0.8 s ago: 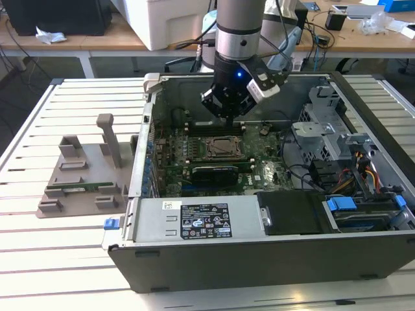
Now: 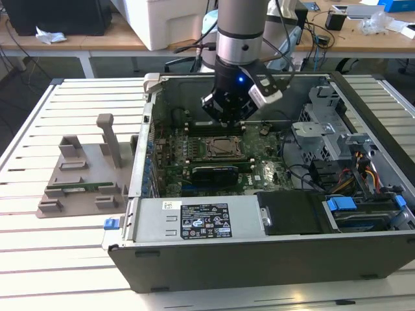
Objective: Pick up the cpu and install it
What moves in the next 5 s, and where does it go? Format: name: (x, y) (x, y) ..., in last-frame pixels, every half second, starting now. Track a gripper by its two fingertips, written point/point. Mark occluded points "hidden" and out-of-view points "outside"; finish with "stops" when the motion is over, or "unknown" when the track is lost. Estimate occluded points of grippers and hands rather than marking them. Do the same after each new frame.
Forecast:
gripper: (228, 131)/(228, 131) (230, 141)/(229, 141) (227, 147)/(227, 147) (217, 152)/(217, 152) (213, 156)/(213, 156) (210, 158)/(210, 158) (210, 154)/(210, 154) (211, 148)/(210, 148) (211, 141)/(211, 141) (220, 141)/(220, 141) (223, 144)/(223, 144)

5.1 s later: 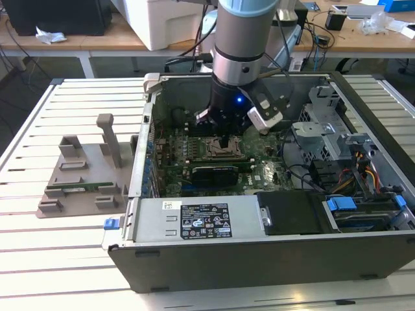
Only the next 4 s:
gripper: (223, 145)/(223, 145) (221, 149)/(220, 149) (216, 153)/(216, 153) (213, 157)/(213, 157) (206, 159)/(206, 159) (203, 157)/(203, 157) (203, 155)/(203, 155) (207, 151)/(207, 151) (214, 149)/(214, 149)

